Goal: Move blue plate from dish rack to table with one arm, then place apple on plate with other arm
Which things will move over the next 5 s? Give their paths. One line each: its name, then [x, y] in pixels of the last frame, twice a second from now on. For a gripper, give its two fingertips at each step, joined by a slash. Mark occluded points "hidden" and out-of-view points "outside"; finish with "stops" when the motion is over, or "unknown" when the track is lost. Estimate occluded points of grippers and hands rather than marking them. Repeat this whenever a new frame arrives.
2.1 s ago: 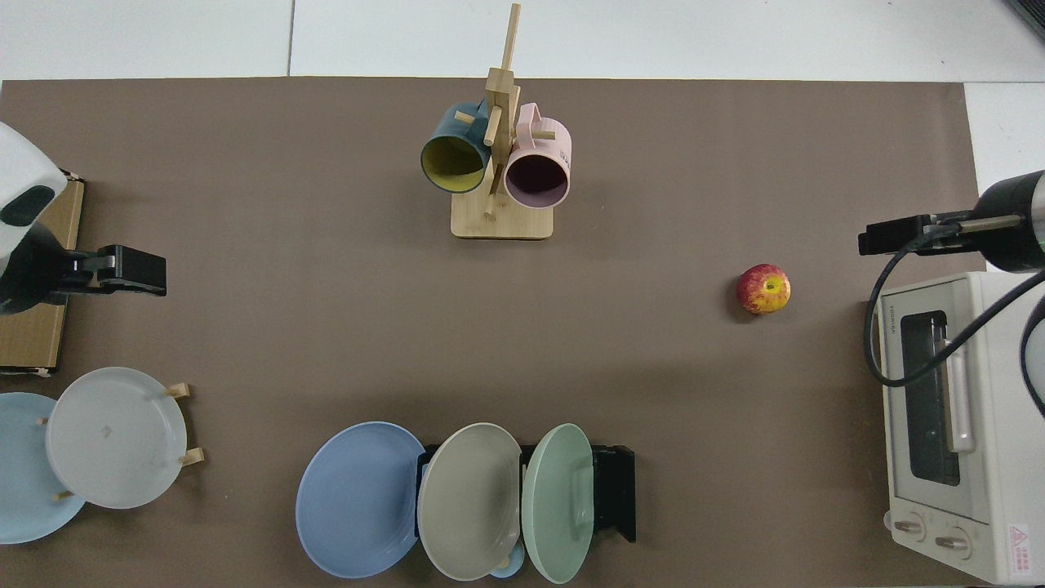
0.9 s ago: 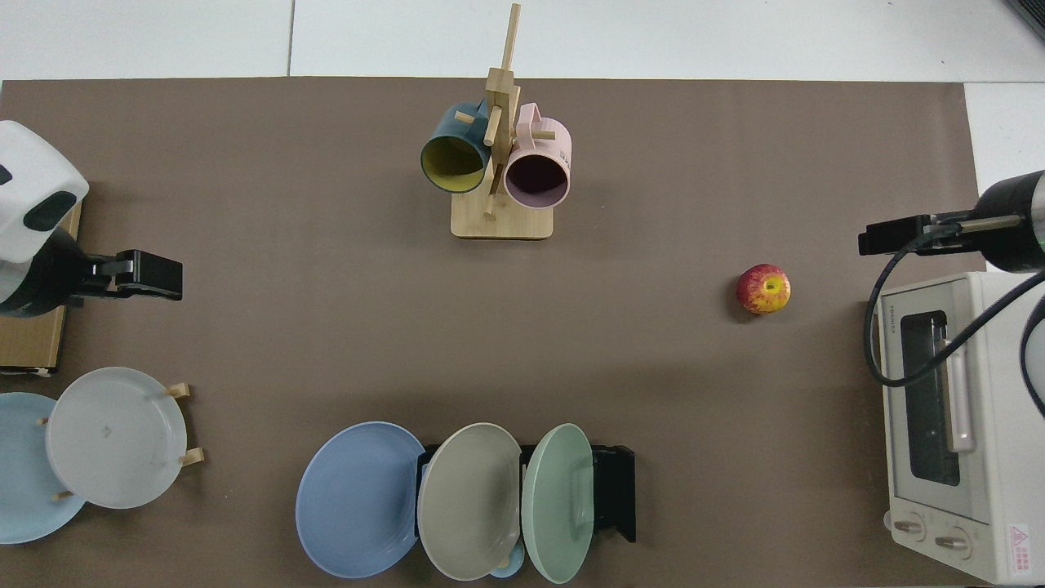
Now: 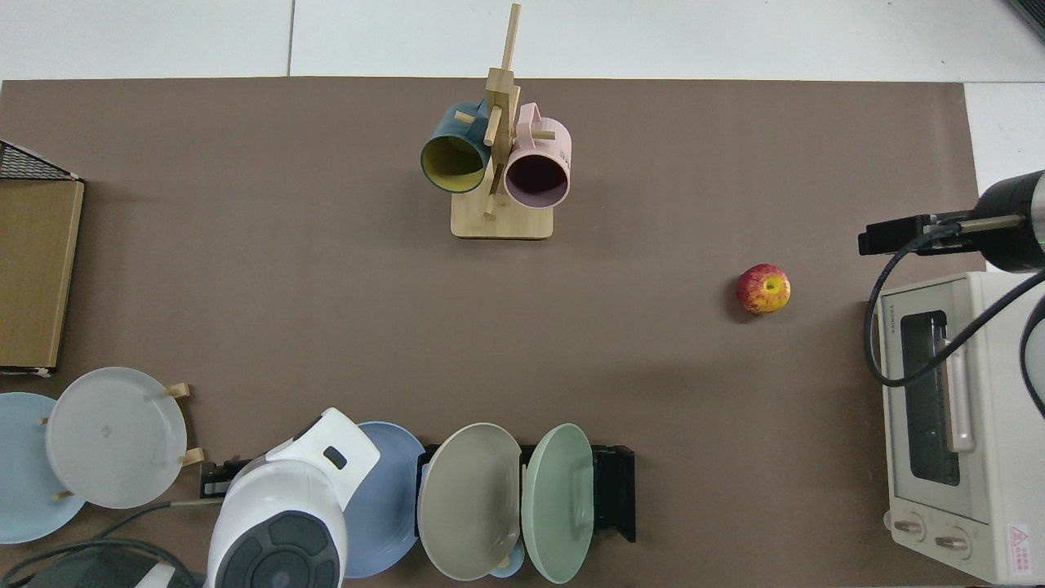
blue plate: [361, 500] [361, 500] [361, 500] [361, 500] [359, 497] [353, 489] [327, 371] [432, 316] [498, 326] [506, 327] [498, 331]
robot's left gripper: [320, 462]/[239, 467] [319, 474]/[241, 481] [335, 484]/[260, 491] [344, 488]/[280, 492] [322, 481]/[308, 482] [304, 477]/[295, 477] [258, 370]/[249, 372] [369, 318]/[363, 322] [449, 332]/[443, 335] [452, 328]/[440, 334] [435, 316]/[378, 333]
robot's right gripper: [948, 241]/[866, 245] [948, 241]/[866, 245] [948, 241]/[866, 245] [948, 241]/[866, 245] [948, 241]/[866, 245] [948, 241]/[866, 245] [926, 253]/[848, 254] [835, 279]/[771, 280] [820, 286]/[760, 287] [794, 282]/[738, 283] [789, 286]/[735, 287]

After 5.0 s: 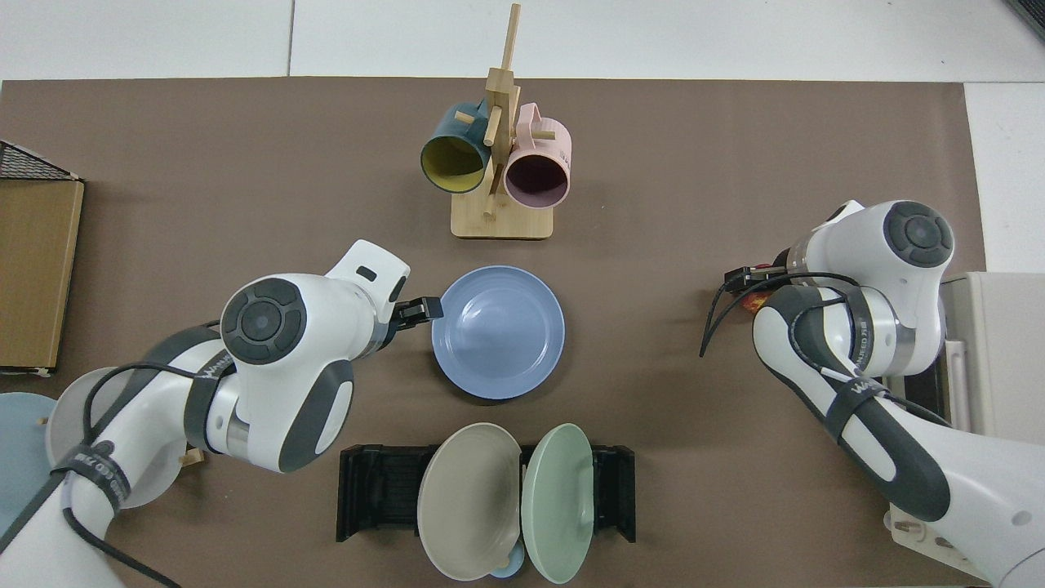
red-yellow apple: [763, 289] [763, 289] [764, 283] [735, 290] [631, 317] [552, 325] [510, 329] [503, 336] stops
robot's left gripper: [431, 315]/[373, 331] [301, 304]/[225, 314] [214, 301]/[129, 311] [207, 295]/[122, 307] [215, 293]/[131, 303] [220, 293]/[136, 302] stops
robot's right gripper: [788, 286]/[735, 287] [776, 284]/[736, 285] [790, 269]/[747, 271] [753, 283]/[707, 282] [651, 318]/[603, 312] [568, 327]/[523, 316] [531, 326]/[491, 315] [527, 341]/[483, 327] [540, 327]/[479, 309] [655, 251]/[587, 246] [792, 211]/[723, 216]

